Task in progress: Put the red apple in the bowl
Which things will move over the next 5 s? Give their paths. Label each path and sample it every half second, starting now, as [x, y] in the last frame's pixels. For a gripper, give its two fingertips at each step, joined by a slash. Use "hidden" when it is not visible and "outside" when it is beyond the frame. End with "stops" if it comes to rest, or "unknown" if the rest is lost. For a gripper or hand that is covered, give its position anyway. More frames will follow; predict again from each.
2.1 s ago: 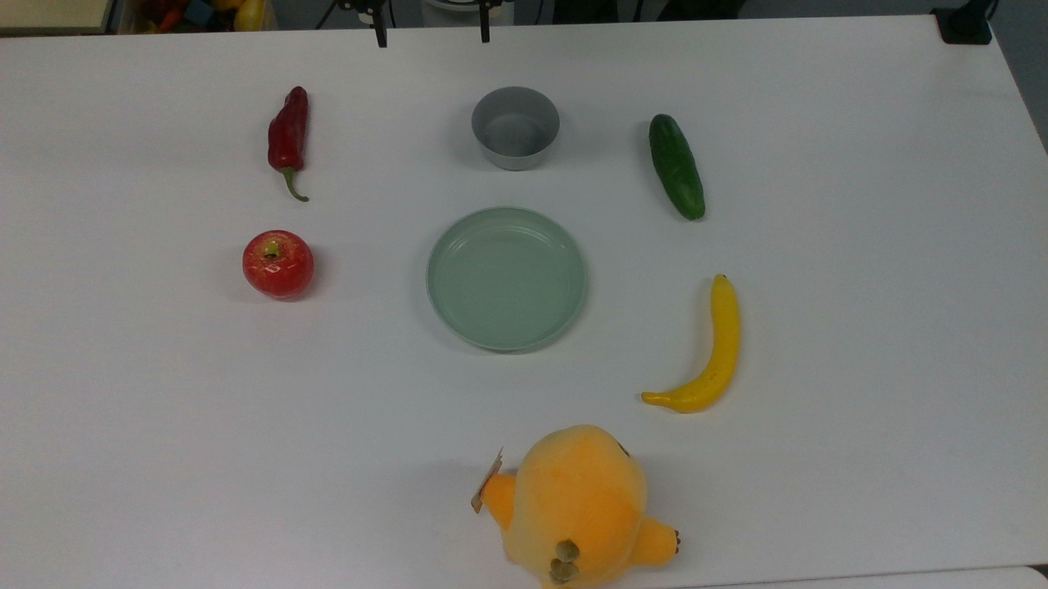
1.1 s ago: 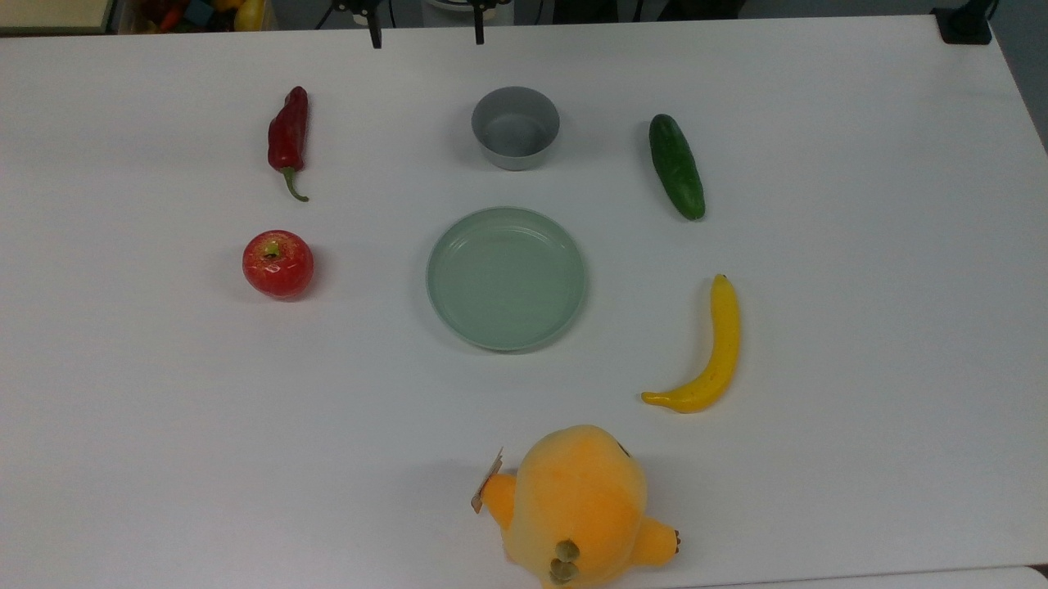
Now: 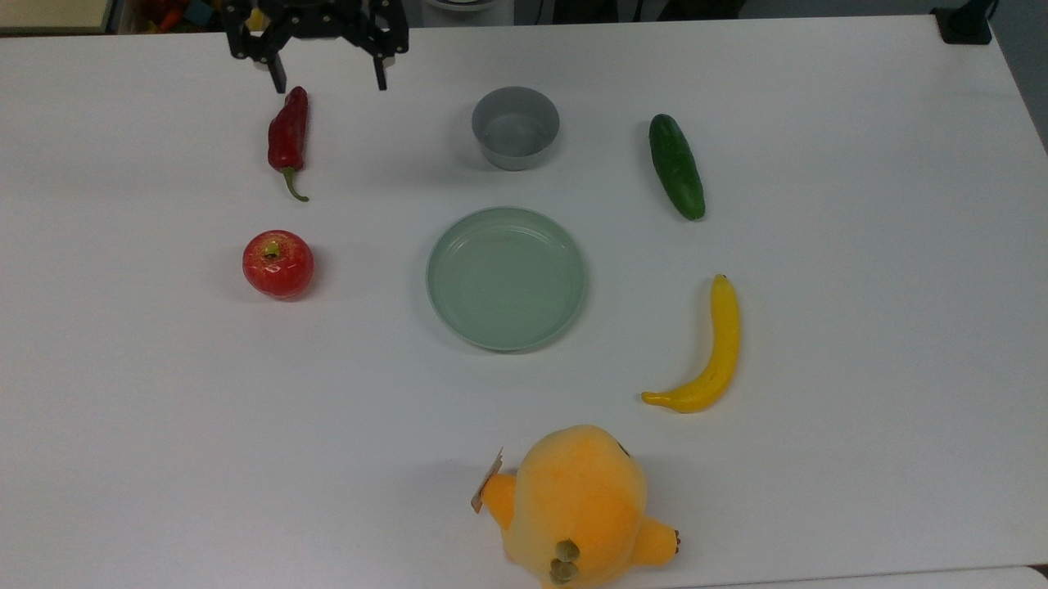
red apple: [278, 265] [278, 265] [278, 265] [278, 265] [278, 265] [278, 265] [278, 265] [277, 265] [278, 247] [281, 210] [318, 129]
gripper: [283, 87]/[375, 84] [238, 146]/[327, 137] [217, 202]/[301, 195] [224, 233]/[304, 224] [234, 255]/[310, 247] [242, 264]/[316, 255] [243, 264]/[314, 255] [247, 265]/[308, 256] [243, 262]/[305, 253] [243, 217]/[309, 206] [279, 138]/[348, 123]

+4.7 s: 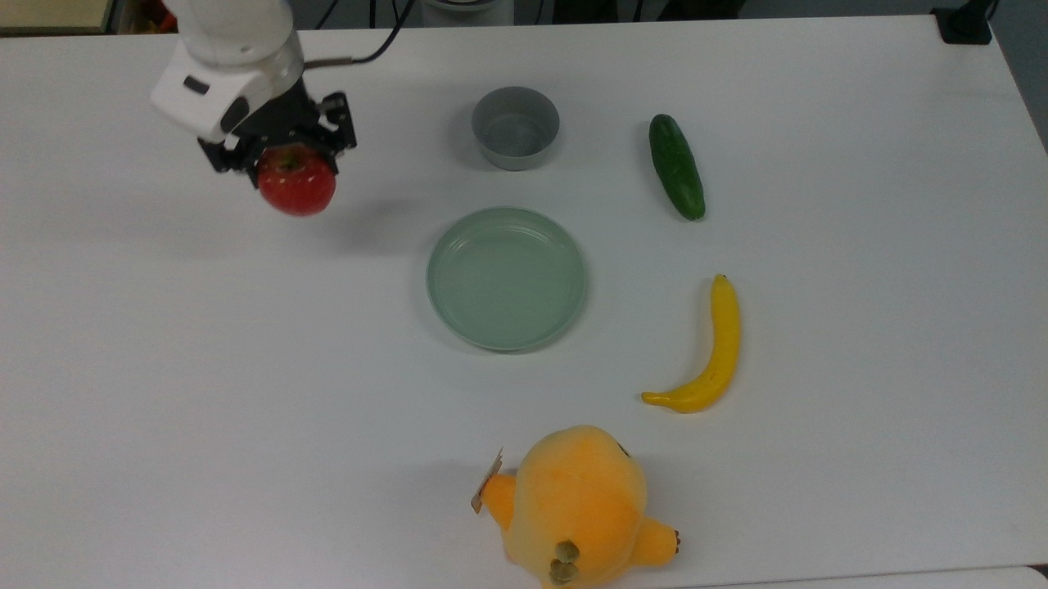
red apple: [296, 178] [342, 86] [416, 30] [466, 44] [497, 86] [517, 116] [517, 120] stops
gripper: [261, 180]/[329, 167] [303, 88]/[372, 71] [382, 34]/[445, 11] [434, 44]/[493, 24] [470, 92]/[526, 80] [491, 116]/[545, 108] [490, 118]/[544, 112] [484, 115]/[549, 109] [473, 93]/[543, 88] [433, 43]/[517, 43] outside

